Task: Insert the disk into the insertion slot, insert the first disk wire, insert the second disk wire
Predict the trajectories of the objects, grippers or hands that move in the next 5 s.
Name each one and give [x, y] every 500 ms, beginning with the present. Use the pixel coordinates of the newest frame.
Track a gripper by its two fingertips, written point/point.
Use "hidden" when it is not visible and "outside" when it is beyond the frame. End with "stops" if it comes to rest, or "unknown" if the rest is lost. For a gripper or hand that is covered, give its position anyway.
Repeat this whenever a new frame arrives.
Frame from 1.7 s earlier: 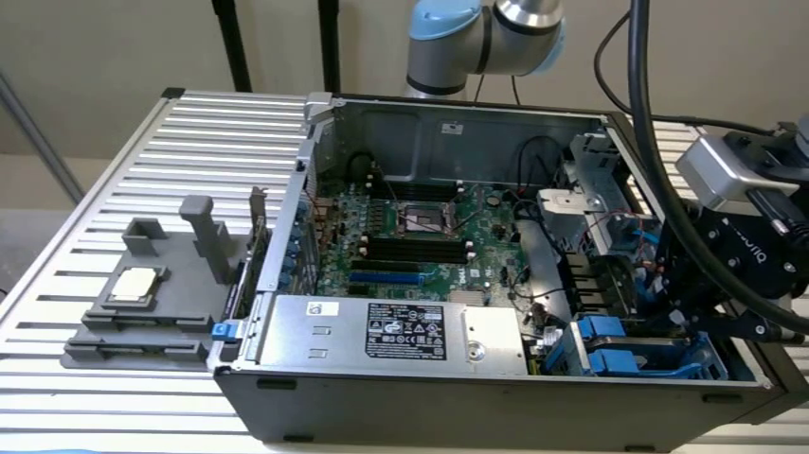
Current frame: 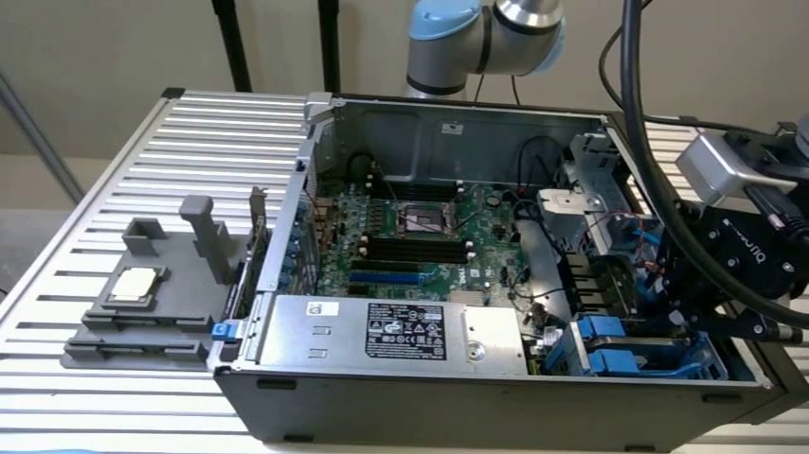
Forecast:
blue SATA cable: [656, 269] [656, 269] [656, 269] [656, 269] [657, 269] [657, 269] [658, 267] [659, 265] [660, 264] [662, 261] [667, 256]
gripper: [652, 316]/[655, 322] [651, 315]/[654, 321] [651, 316]/[654, 322] [650, 317]/[653, 324] [650, 318]/[653, 324] [651, 318]/[654, 325] [652, 319]/[655, 325] [652, 320]/[654, 326] [652, 316]/[657, 328] [661, 304]/[668, 319] [662, 296]/[669, 311]

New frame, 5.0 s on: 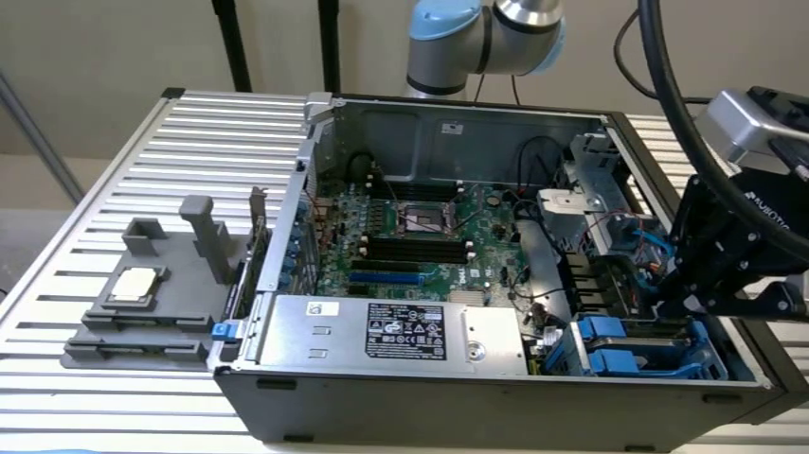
gripper: [662, 296]/[669, 311] [661, 290]/[668, 305] [655, 286]/[662, 301] [652, 279]/[659, 295] [647, 278]/[654, 294] [642, 279]/[649, 294] [642, 279]/[648, 294] [642, 279]/[648, 294] [642, 278]/[649, 294] [649, 278]/[655, 294] [649, 279]/[656, 294]

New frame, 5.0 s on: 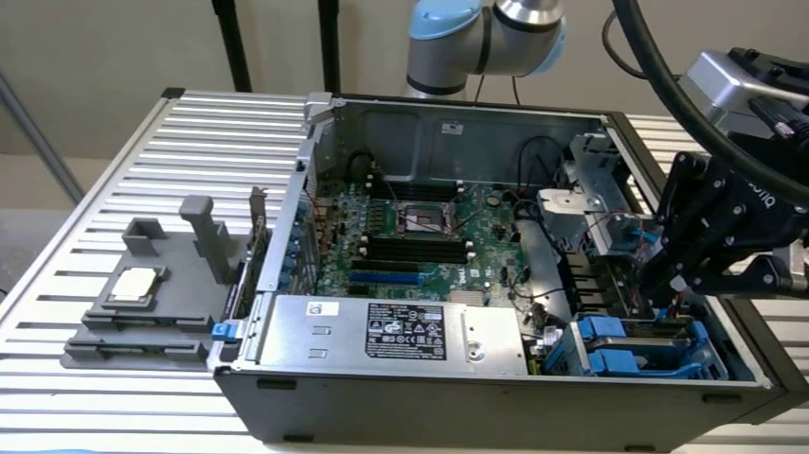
gripper: [649, 279]/[656, 294] [645, 280]/[652, 295] [646, 283]/[654, 298] [649, 284]/[656, 299] [647, 289]/[654, 303] [646, 291]/[653, 305] [649, 291]/[656, 306] [656, 293]/[663, 307] [657, 297]/[660, 304] [653, 297]/[657, 303] [650, 298]/[653, 305]

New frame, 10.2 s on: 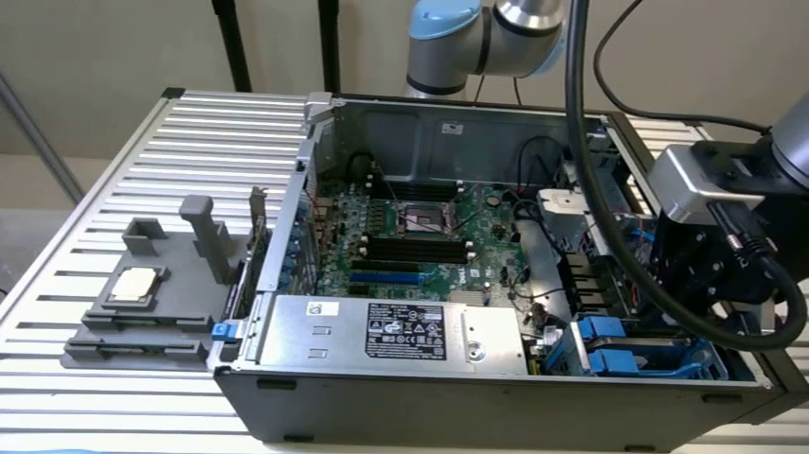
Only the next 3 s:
gripper: [649, 314]/[651, 320] [648, 316]/[650, 323] [647, 318]/[650, 325] [646, 317]/[650, 325] [656, 302]/[663, 317] [647, 299]/[654, 314] [635, 299]/[642, 314]

